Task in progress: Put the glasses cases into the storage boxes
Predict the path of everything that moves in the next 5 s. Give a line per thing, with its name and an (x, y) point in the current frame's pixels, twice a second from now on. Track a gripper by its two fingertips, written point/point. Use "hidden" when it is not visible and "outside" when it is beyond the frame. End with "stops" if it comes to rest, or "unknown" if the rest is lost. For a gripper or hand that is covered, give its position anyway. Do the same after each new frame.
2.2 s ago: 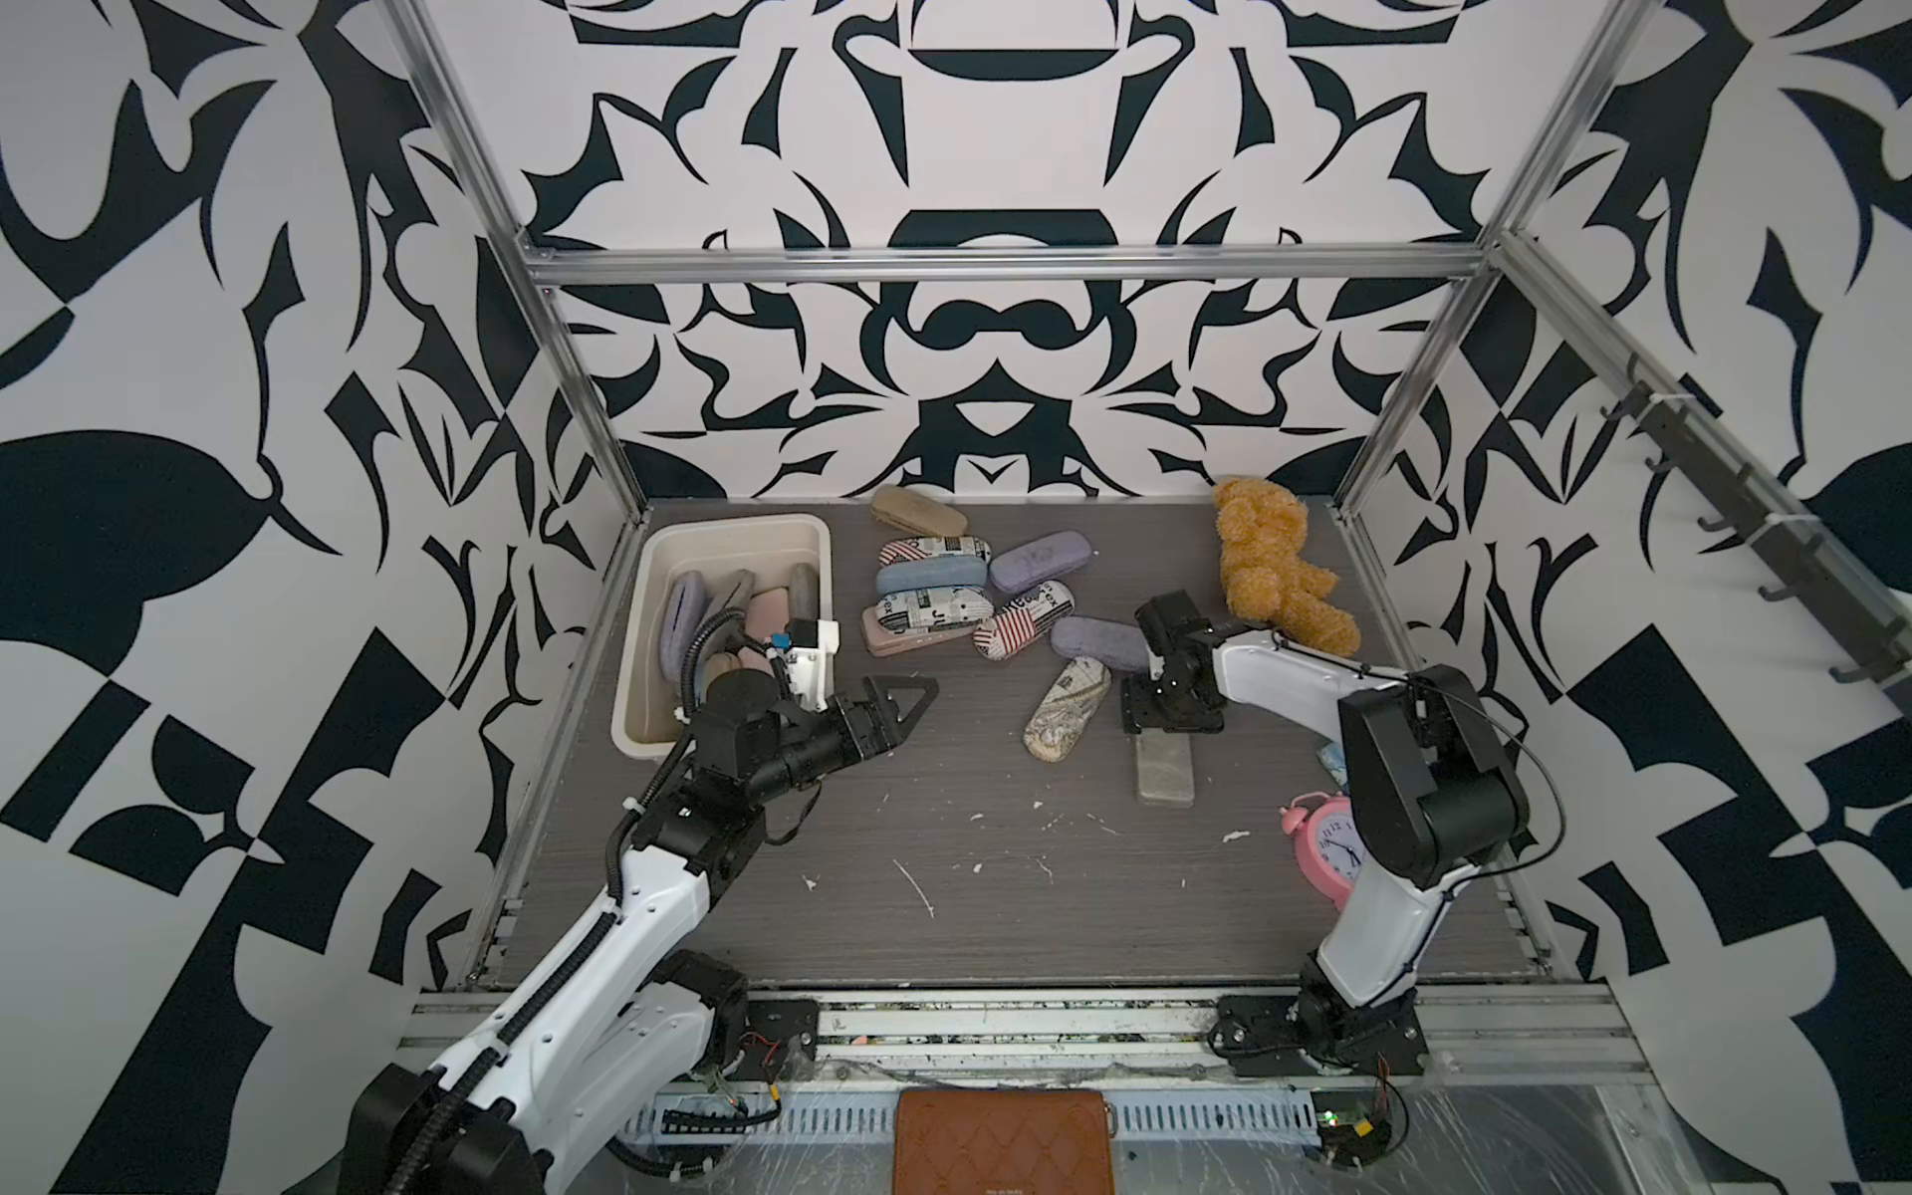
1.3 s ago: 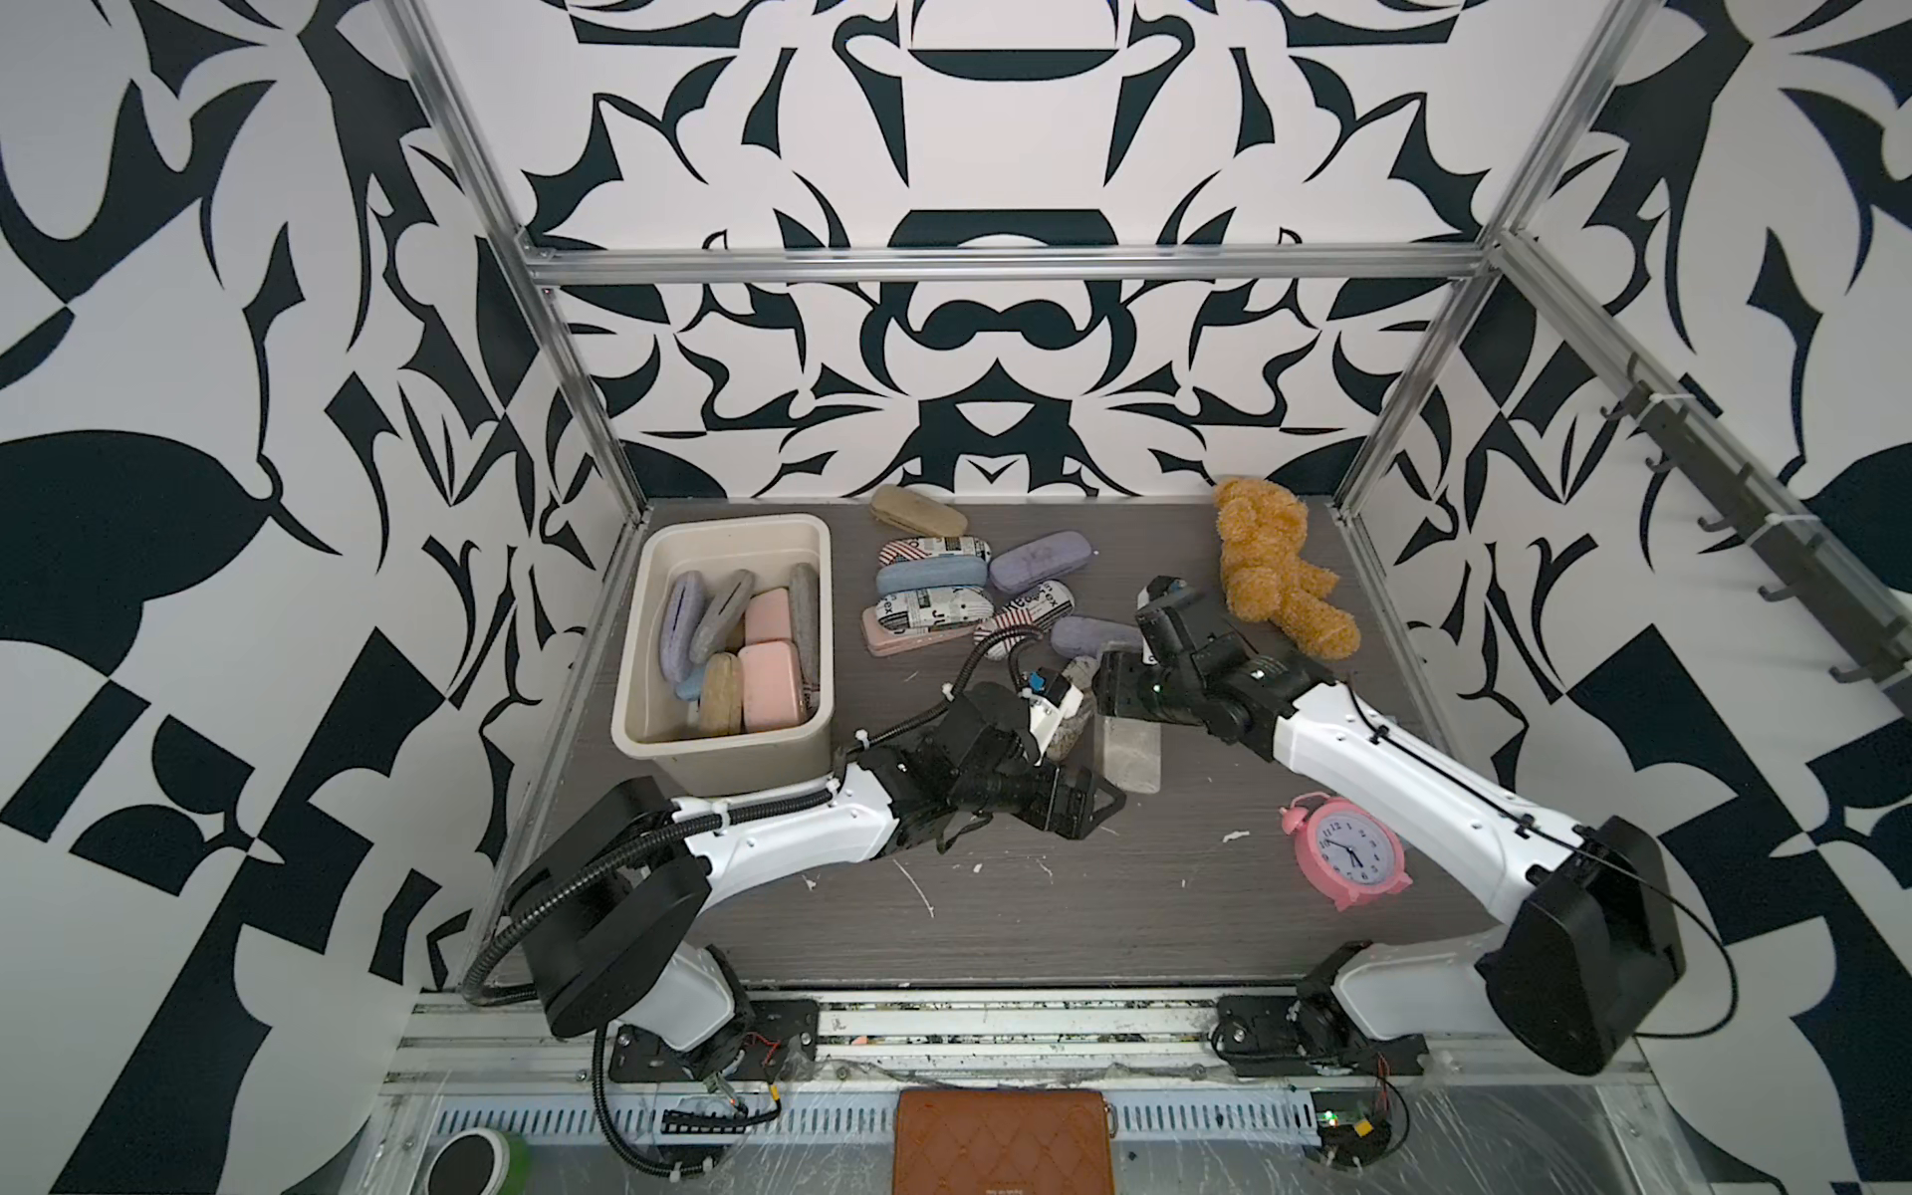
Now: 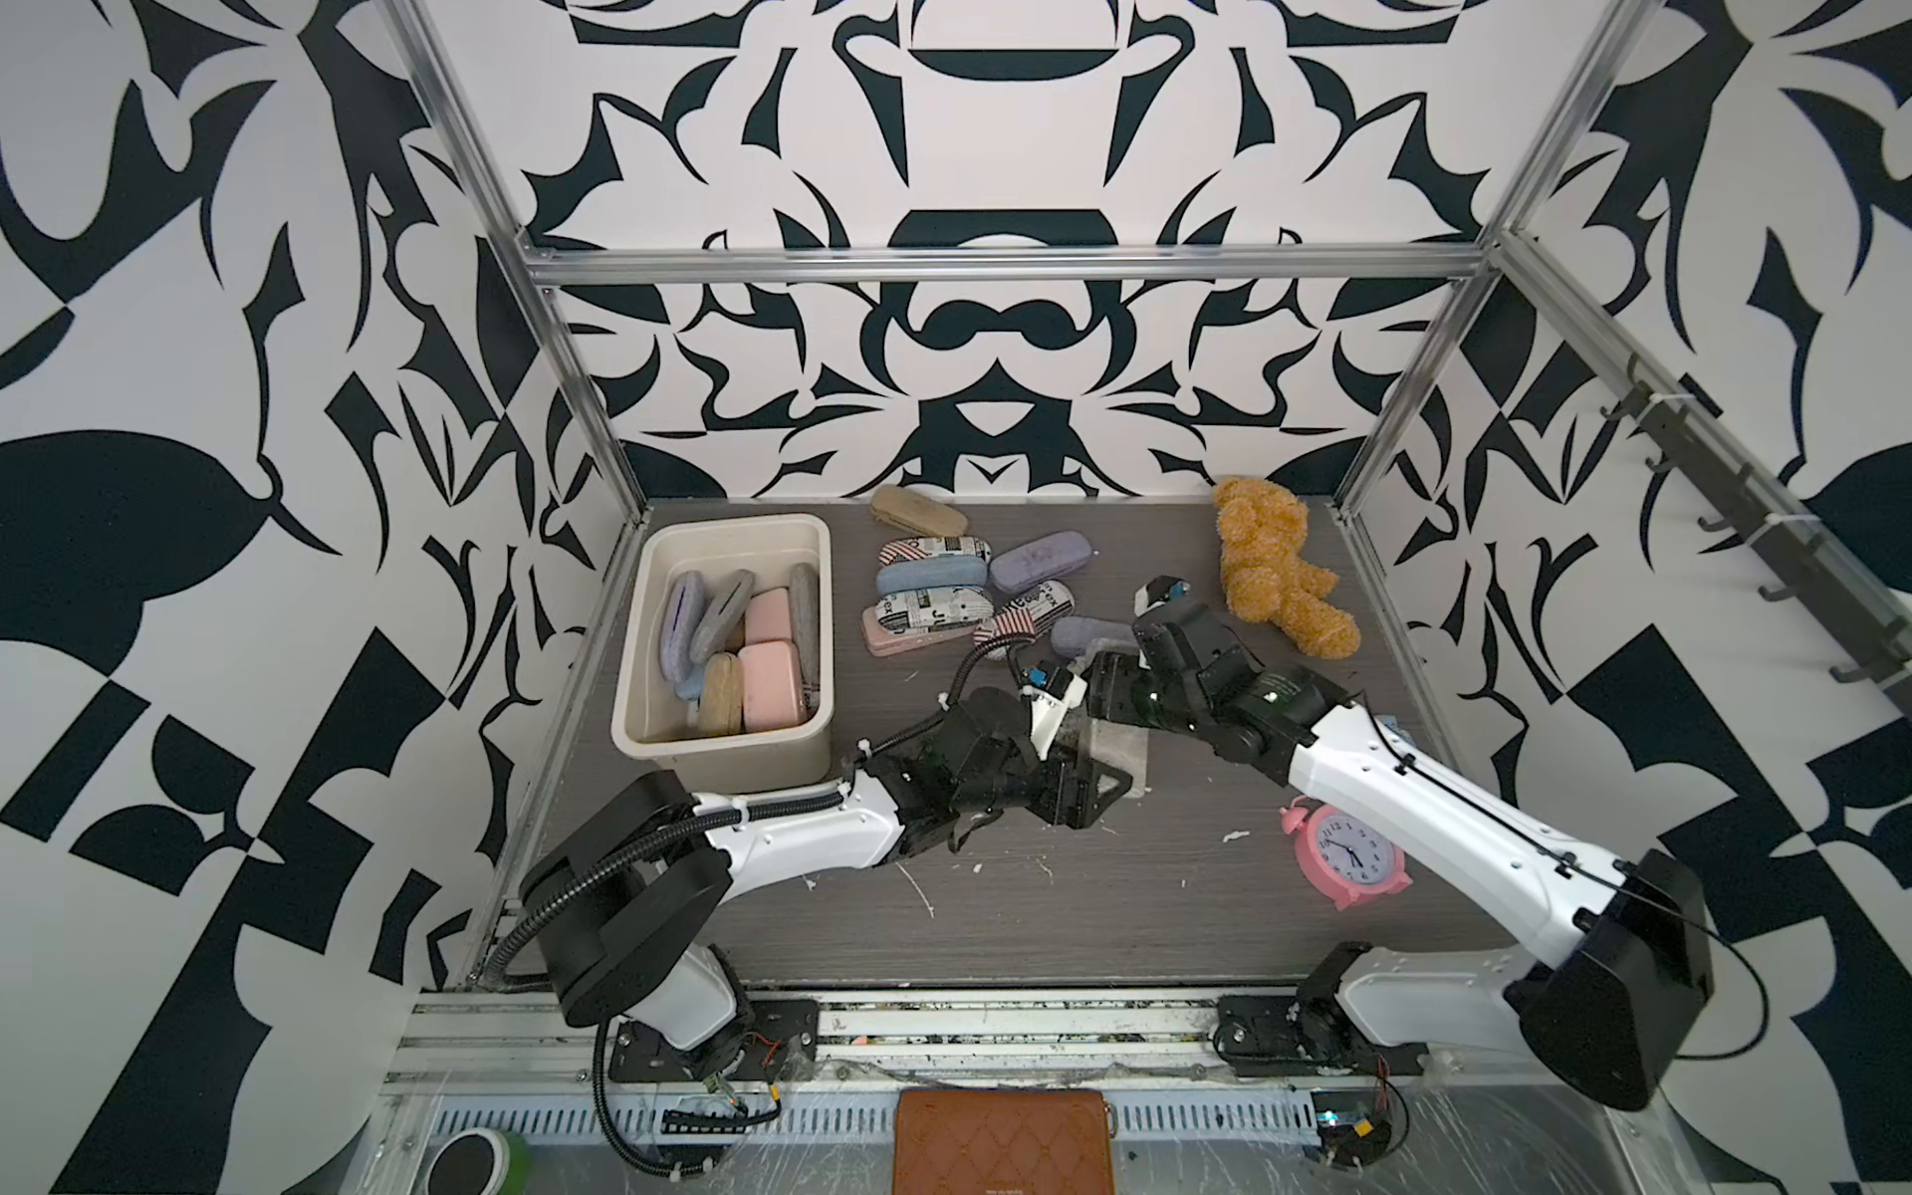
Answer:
cream plastic storage box: (726, 651) (726, 651) (726, 651) (726, 651) (726, 651) (726, 651) (728, 646) (732, 636) (732, 636) (760, 656) (797, 687)
grey rectangular glasses case: (1117, 741) (1117, 744) (1114, 741) (1105, 735) (1028, 661) (902, 578) (786, 568) (759, 580) (768, 580) (789, 599) (811, 627)
beige map-print glasses case: (1067, 708) (1067, 708) (1067, 708) (1067, 708) (1067, 708) (1067, 708) (1067, 708) (1067, 708) (1067, 708) (1091, 716) (1109, 723)
robot's left gripper: (1084, 761)/(1131, 784) (1074, 763)/(1129, 790) (1064, 747)/(1119, 773) (1086, 766)/(1103, 772) (1040, 705)/(1060, 716) (886, 642)/(908, 640) (733, 613)/(761, 606) (729, 617)/(806, 606) (755, 658)/(830, 636) (822, 678)/(893, 659) (917, 723)/(985, 707)
robot's right gripper: (1078, 677)/(1127, 685) (1077, 684)/(1125, 692) (1075, 678)/(1123, 686) (1068, 672)/(1115, 680) (1067, 617)/(1109, 628) (1054, 583)/(1088, 593) (1074, 612)/(1111, 620) (1073, 634)/(1126, 644) (1046, 671)/(1102, 675) (1054, 694)/(1110, 696) (1074, 737)/(1130, 733)

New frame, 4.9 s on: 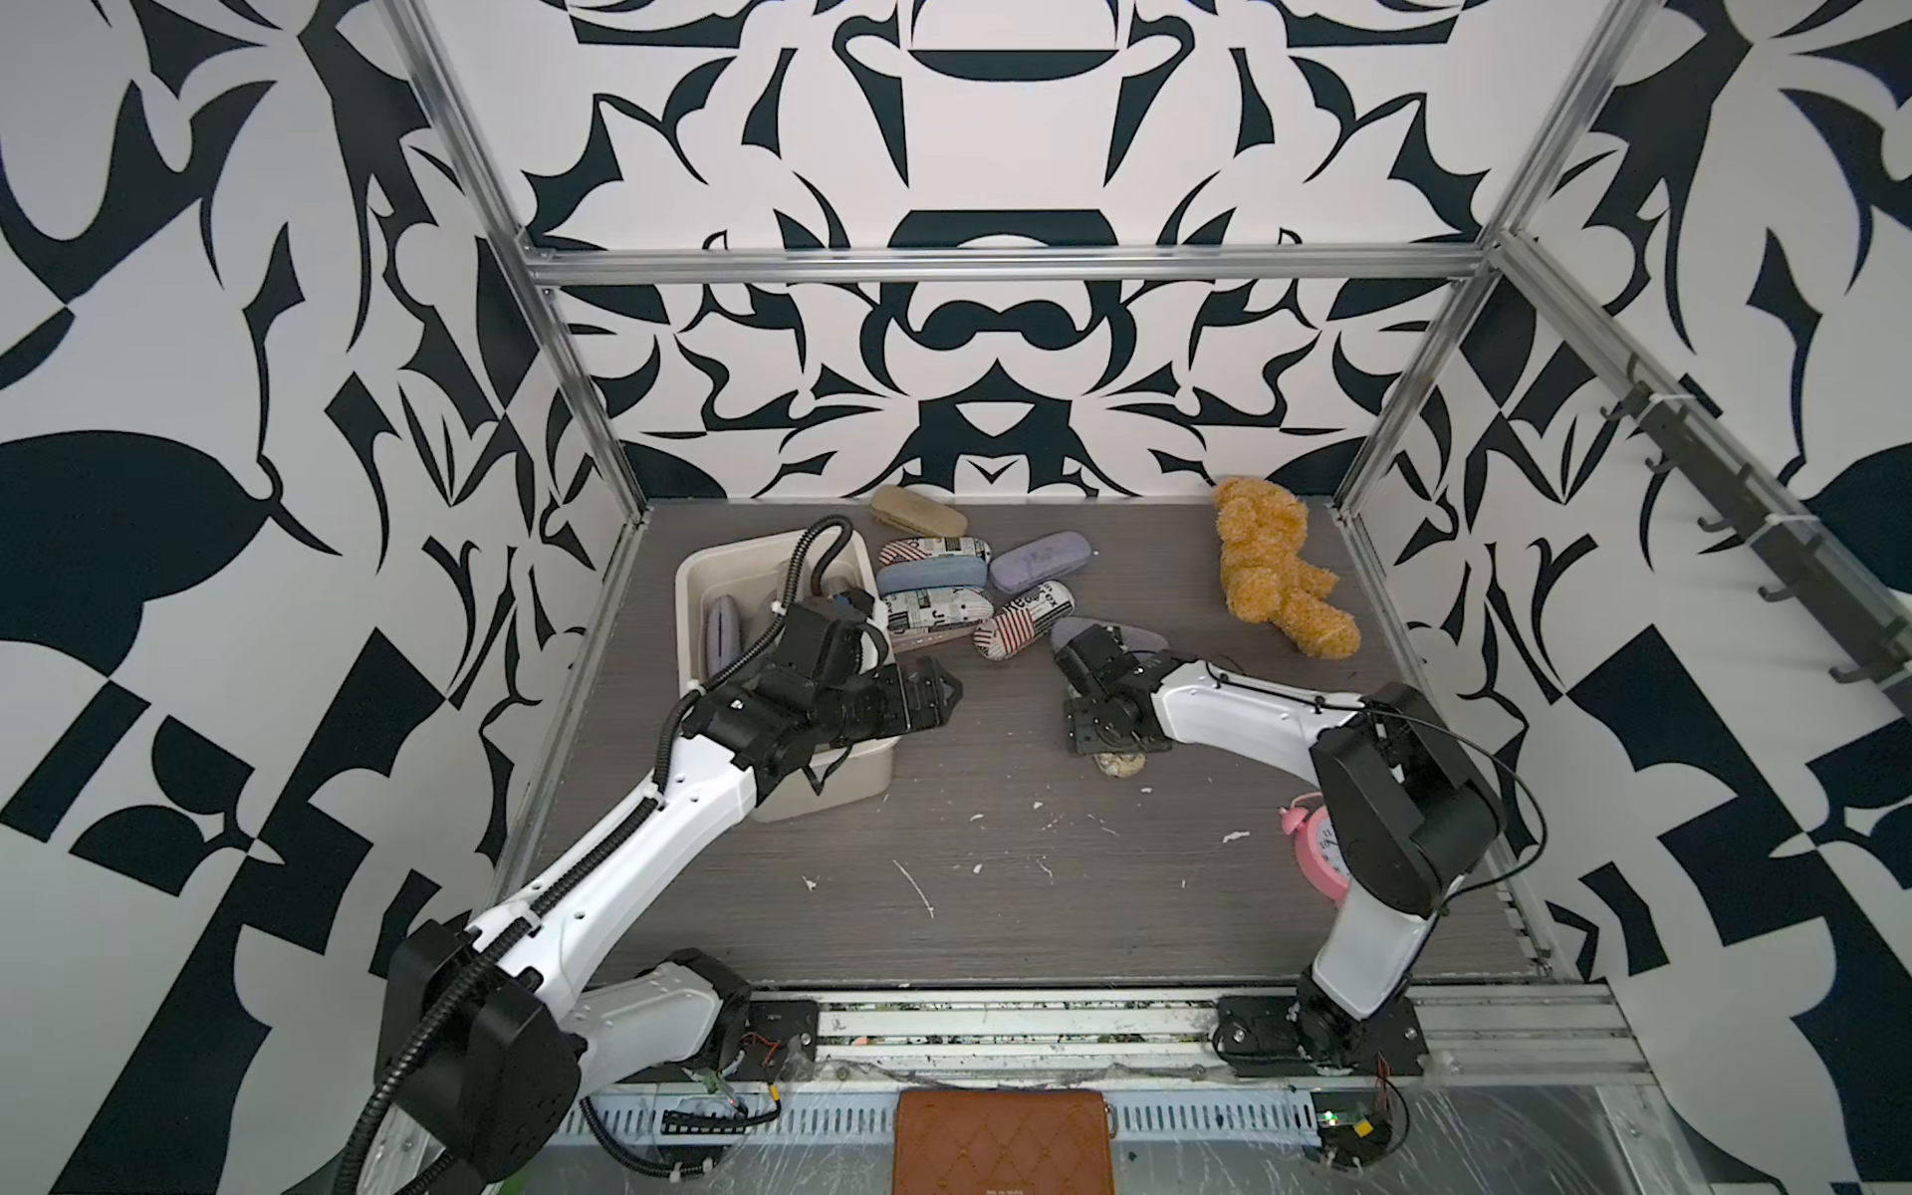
cream plastic storage box: (783, 672) (832, 720) stops
grey rectangular glasses case: (807, 615) (823, 656) stops
beige map-print glasses case: (1111, 723) (1093, 711) (1064, 675) (899, 635) (879, 650) (871, 657) (872, 657) (872, 657) hidden hidden hidden
lavender fabric glasses case: (1105, 642) (1105, 642) (1105, 642) hidden hidden (1111, 642) (1109, 647) (1101, 658) (1028, 651) (938, 640) (854, 636)
robot's left gripper: (895, 709)/(963, 693) (944, 736)/(1015, 722) (755, 682)/(844, 662) (689, 724)/(777, 689) (701, 727)/(789, 696) (726, 711)/(809, 681) (733, 707)/(811, 673) (741, 701)/(818, 668) (745, 714)/(819, 681) (715, 734)/(787, 691) (661, 749)/(723, 686)
robot's right gripper: (1074, 731)/(1130, 729) (1071, 731)/(1111, 723) (1044, 706)/(1087, 693) (870, 660)/(914, 640) (840, 661)/(893, 635) (1013, 596)/(1071, 580) (1065, 621)/(1113, 613) (1060, 649)/(1110, 641) (1075, 657)/(1115, 653) (1045, 627)/(1089, 620) (777, 645)/(823, 622)

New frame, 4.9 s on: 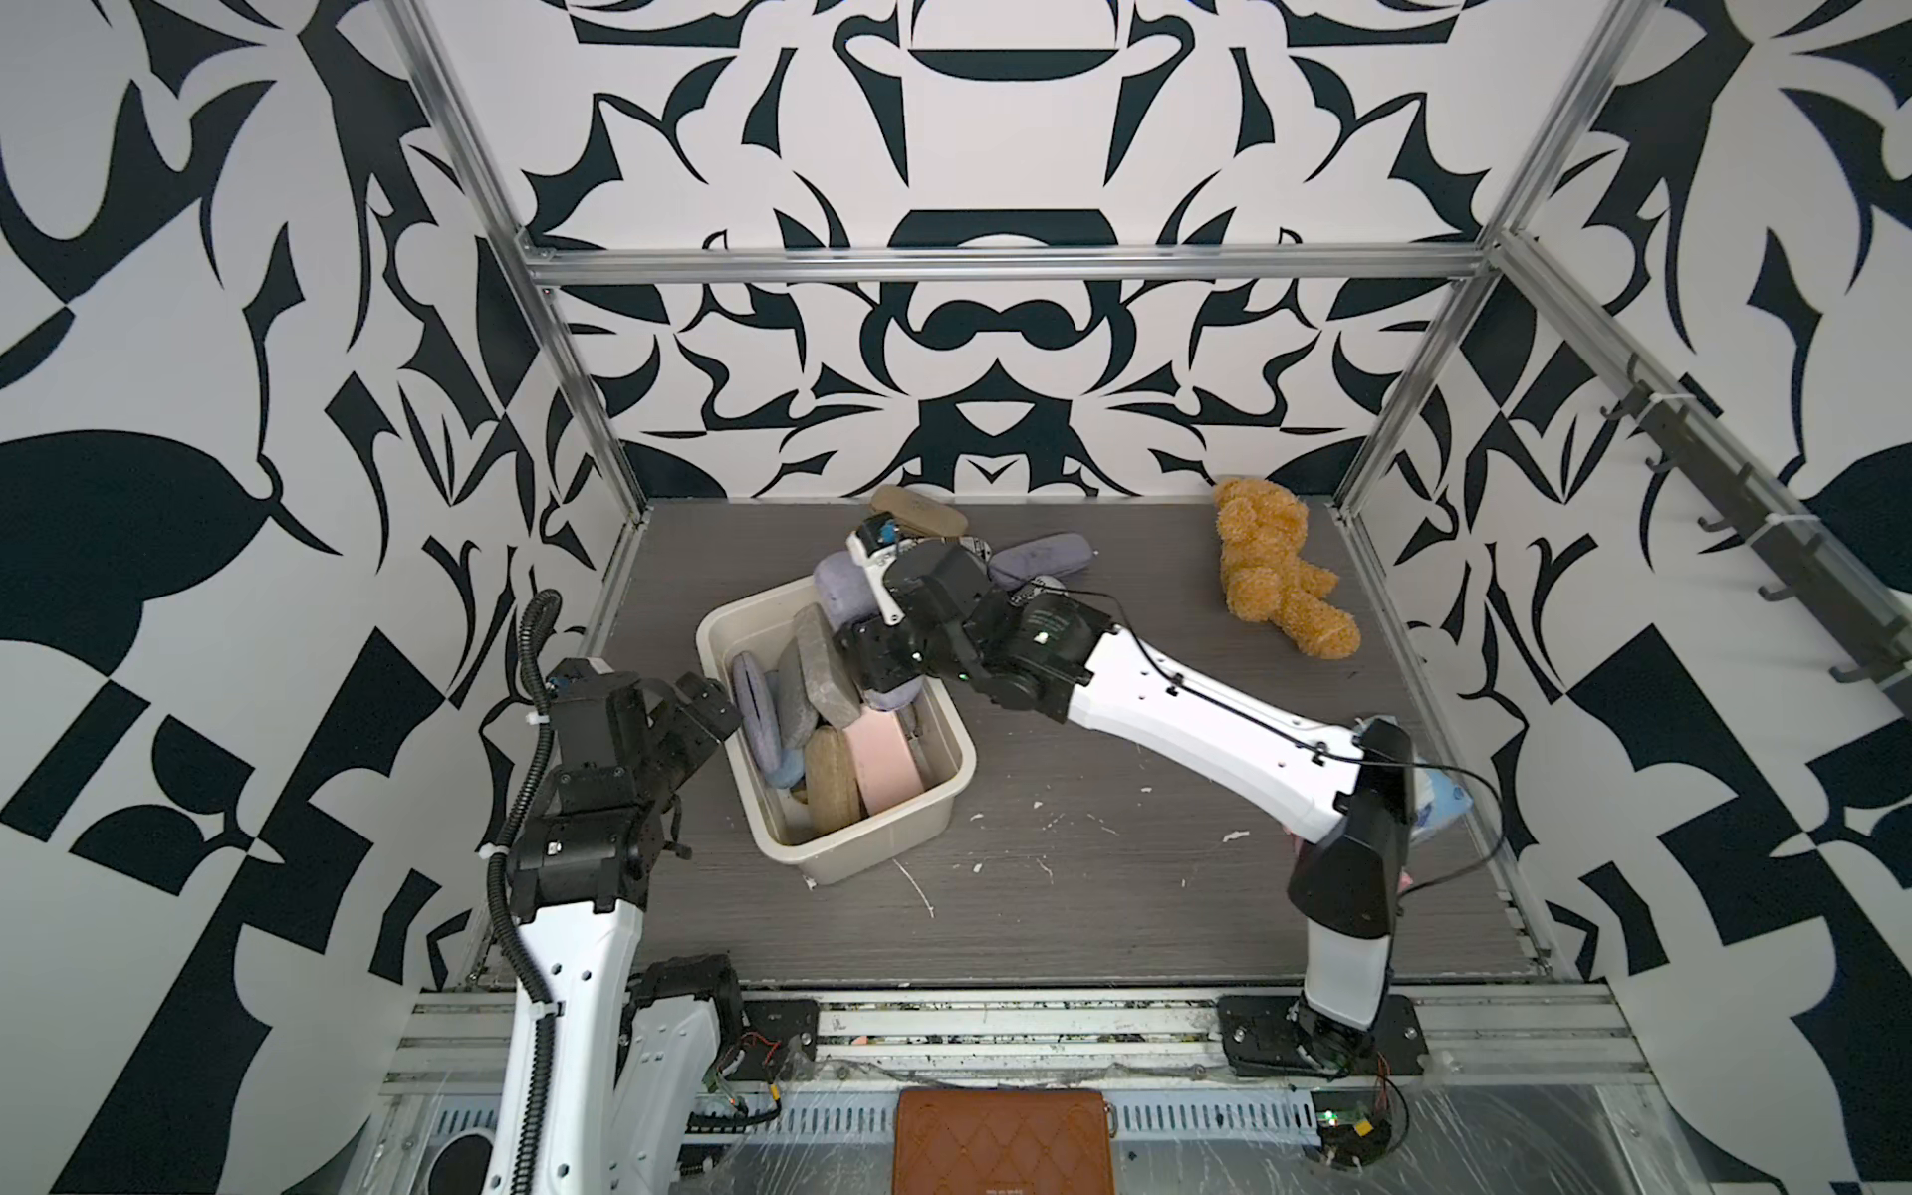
lavender fabric glasses case: (866, 630) (807, 658) (770, 679) stops
American flag print glasses case: hidden hidden (1022, 618) hidden (1022, 620) (1043, 634) (1052, 633) (1032, 612) (925, 662) (792, 751) (793, 785)
robot's left gripper: (660, 748)/(723, 686) (641, 731)/(702, 665) (648, 712)/(709, 647) (720, 690)/(773, 642) (759, 678)/(804, 640) (765, 676)/(807, 636) (765, 673)/(807, 635) (754, 684)/(798, 641) (684, 705)/(729, 637) (649, 680)/(695, 611) (670, 672)/(714, 605)
robot's right gripper: (834, 629)/(881, 608) (705, 669)/(750, 649) (726, 632)/(783, 607) (962, 530)/(1019, 527) (993, 581)/(1042, 582) (1025, 635)/(1076, 631) (1026, 636)/(1075, 631) (1032, 629)/(1071, 622) (850, 690)/(897, 670) (764, 779)/(818, 750) (788, 745)/(848, 709)

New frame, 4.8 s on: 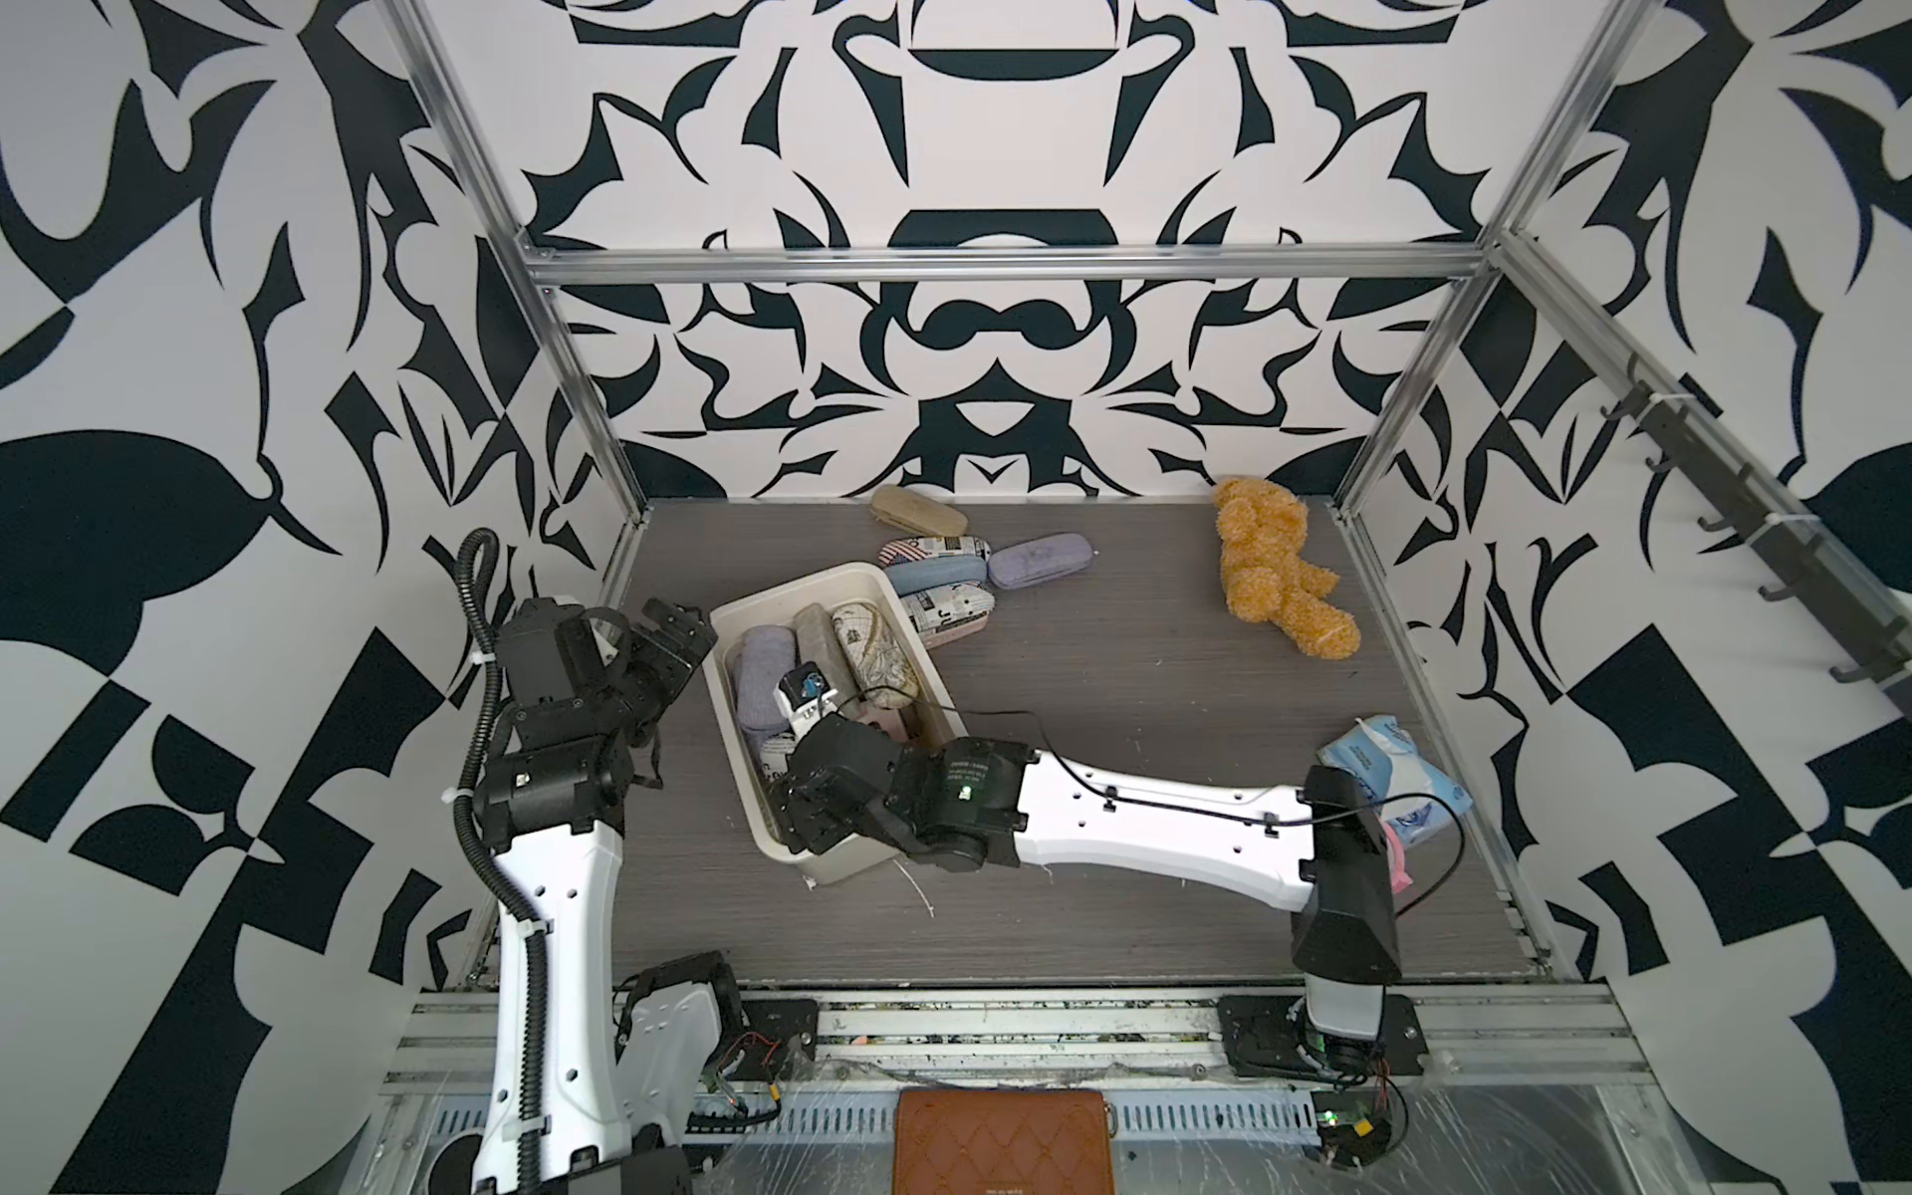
cream plastic storage box: (836, 720) (836, 720) (832, 722) (803, 736) (753, 750) (752, 747) (750, 735) stops
grey rectangular glasses case: (828, 660) (828, 660) (825, 663) (802, 680) (747, 699) (747, 699) hidden hidden (741, 675) stops
beige map-print glasses case: (872, 657) (872, 657) (871, 660) (853, 673) (798, 678) (798, 678) hidden hidden hidden (789, 663) (789, 663)
lavender fabric glasses case: (768, 684) (768, 684) (765, 684) (741, 691) (684, 717) (684, 714) (681, 696) stops
American flag print glasses case: (792, 783) (795, 789) (790, 790) (761, 802) (720, 822) (719, 819) (711, 804) stops
newspaper-print glasses case: (941, 609) (941, 609) (940, 611) (937, 615) (935, 612) (935, 612) (935, 612) (935, 612) (944, 630) (983, 685) (994, 691)
robot's left gripper: (658, 678)/(703, 609) (693, 670)/(736, 609) (698, 702)/(745, 640) (726, 633)/(775, 581) (762, 628)/(817, 584) (890, 567)/(960, 554) (919, 559)/(987, 556) (900, 578)/(971, 585) (916, 609)/(981, 614) (959, 668)/(1018, 682) (973, 686)/(1023, 700)
robot's right gripper: (761, 789)/(823, 751) (945, 591)/(1003, 581) (965, 635)/(1003, 635) (882, 690)/(919, 686) (833, 678)/(869, 675) (1076, 619)/(1121, 626) (1101, 657)/(1148, 662) (1097, 666)/(1142, 671) stops

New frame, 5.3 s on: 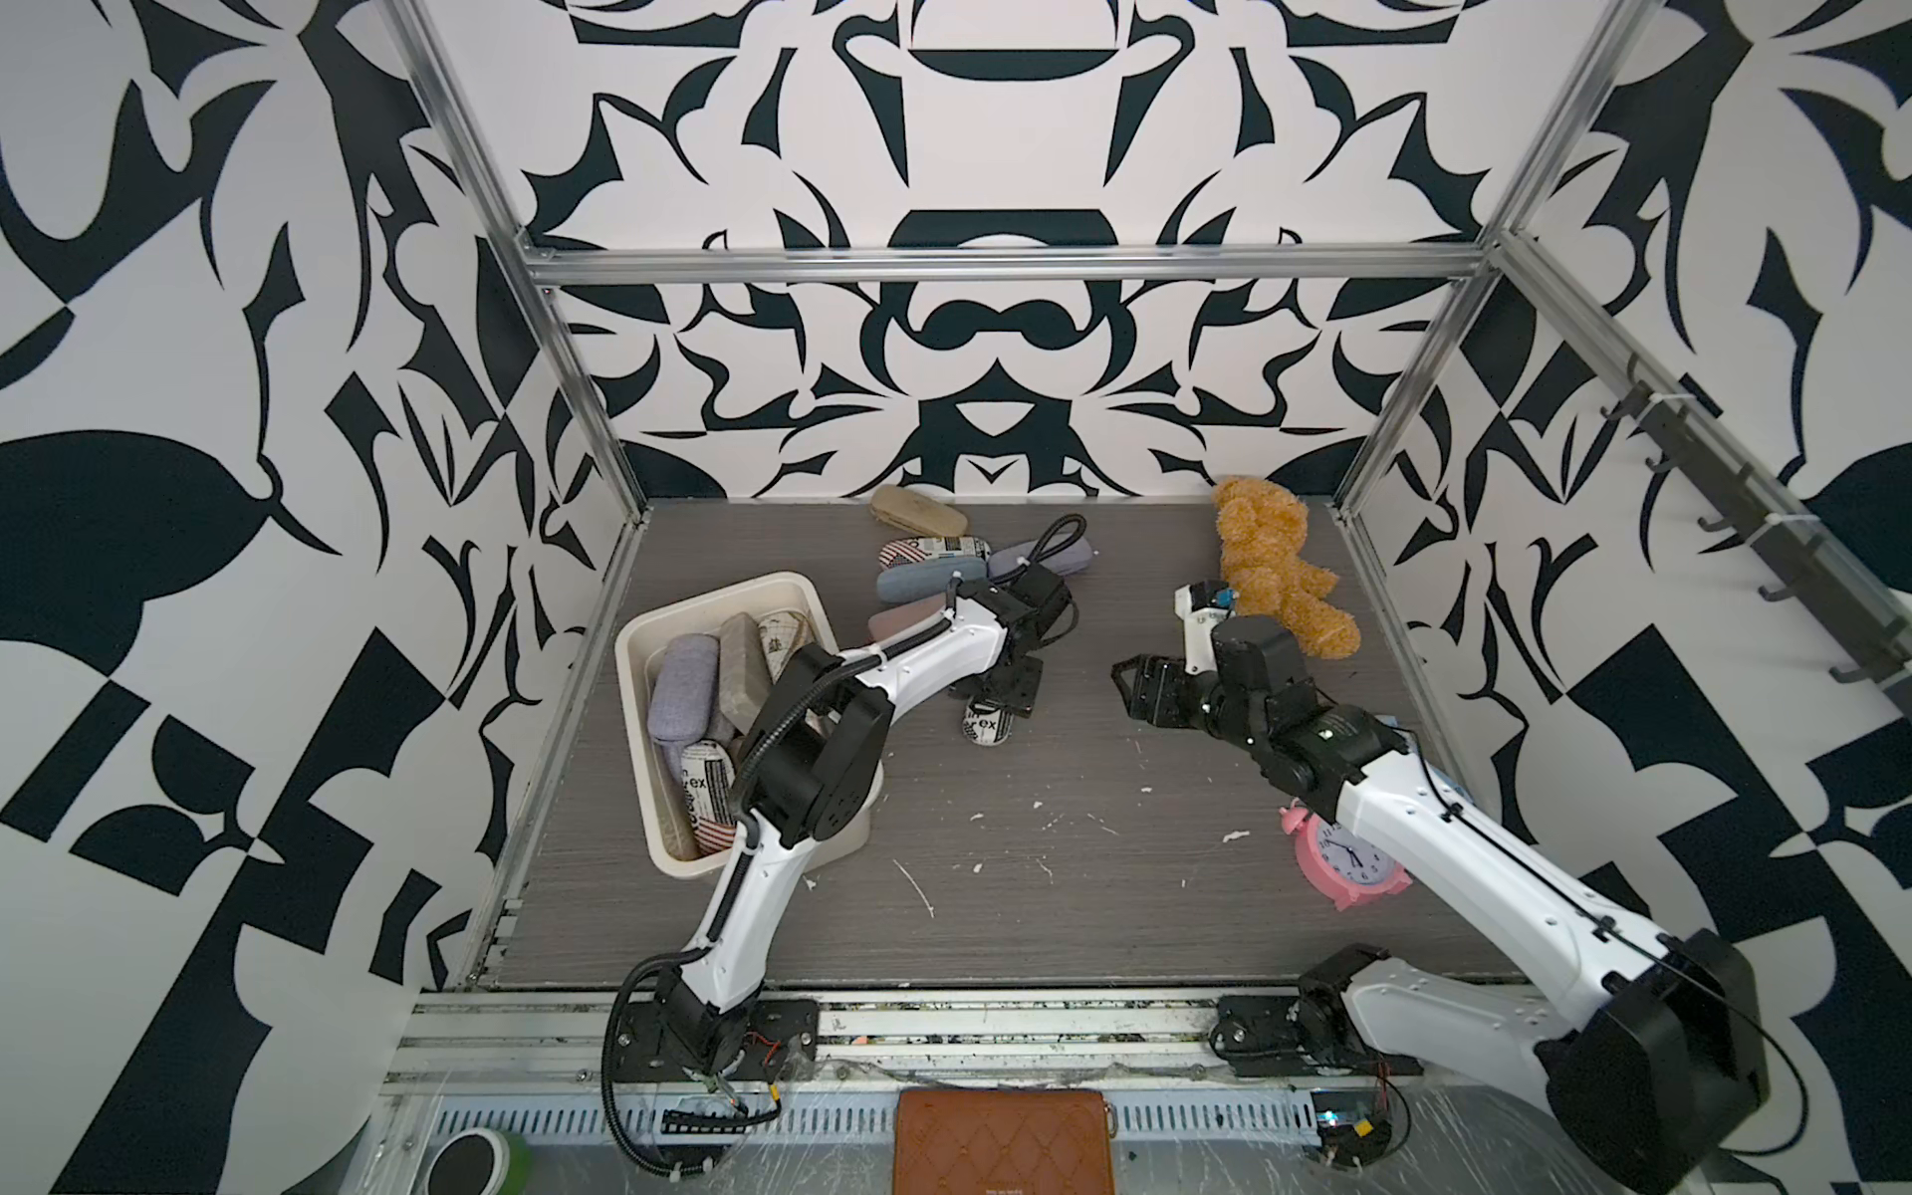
newspaper-print glasses case: (992, 693) (890, 595) (816, 765) (813, 771) (813, 771) (813, 771) (813, 771) hidden hidden hidden (813, 771)
pink glasses case: (926, 624) (926, 624) (926, 624) (926, 624) (926, 624) (926, 624) (926, 624) (957, 670) (977, 705) (983, 710) (983, 684)
robot's left gripper: (976, 691)/(1017, 703) (868, 596)/(926, 608) (774, 736)/(827, 755) (760, 681)/(851, 713) (950, 597)/(1021, 625) (914, 598)/(982, 601) (905, 602)/(970, 602) (933, 639)/(996, 641) (954, 677)/(1022, 692) (960, 723)/(1012, 744) (956, 675)/(1005, 697)

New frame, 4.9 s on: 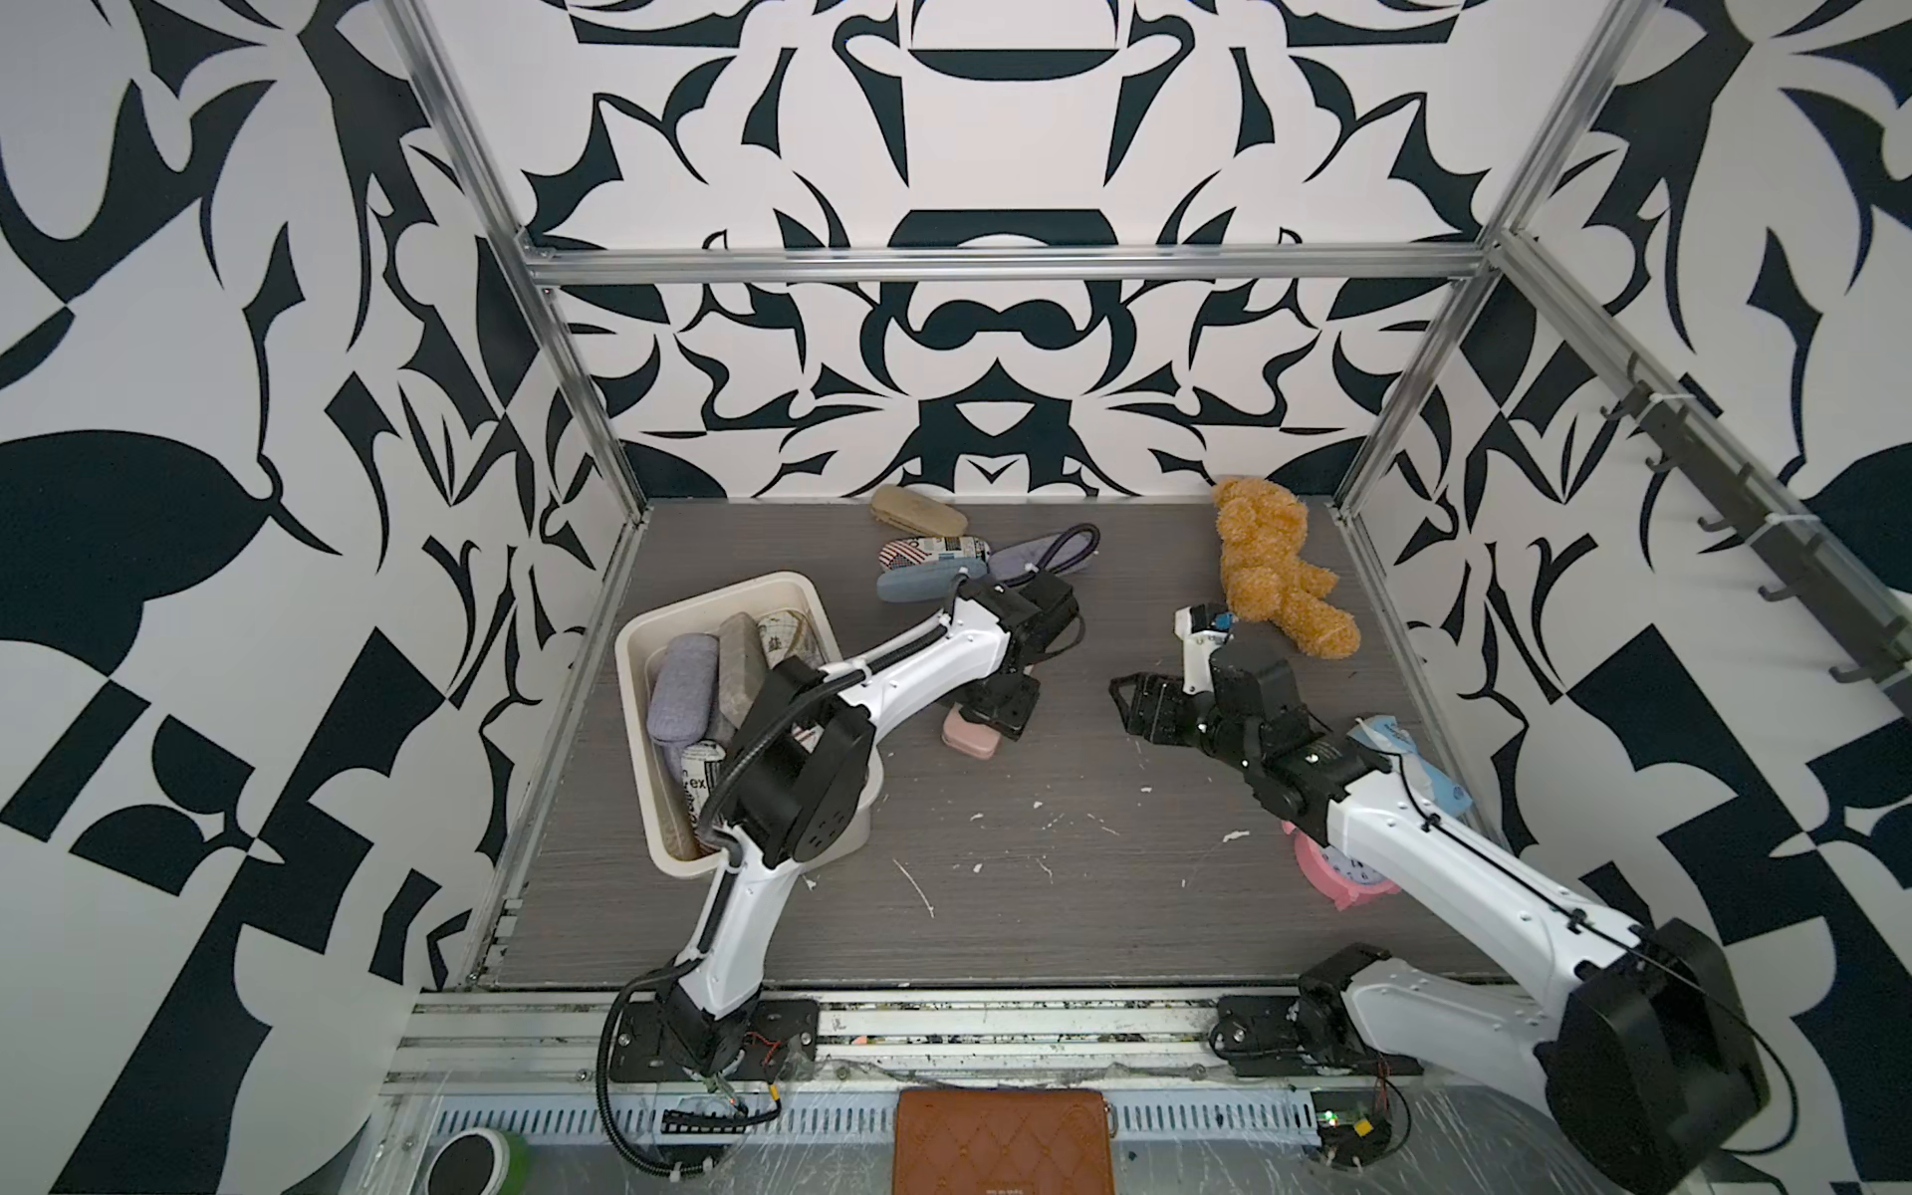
pink glasses case: (986, 708) (842, 660) (791, 734) (776, 766) (774, 763) hidden hidden hidden (759, 735) stops
blue fabric glasses case: (932, 577) (932, 577) (932, 577) (932, 577) (932, 577) hidden hidden hidden (961, 645) (970, 658) (992, 663)
robot's left gripper: (958, 703)/(1004, 726) (815, 647)/(880, 659) (700, 798)/(771, 806) (733, 740)/(814, 765) (786, 647)/(870, 661) (939, 616)/(1010, 629) (921, 537)/(989, 533) (927, 570)/(985, 566) (973, 621)/(1033, 624) (948, 633)/(1013, 646) (956, 664)/(1020, 687)
robot's right gripper: (1110, 684)/(1154, 688) (1108, 686)/(1151, 689) (1099, 689)/(1139, 694) (1097, 689)/(1137, 694) (1097, 690)/(1136, 694) (1092, 677)/(1138, 684) (1062, 602)/(1108, 610) (1087, 646)/(1134, 652) stops

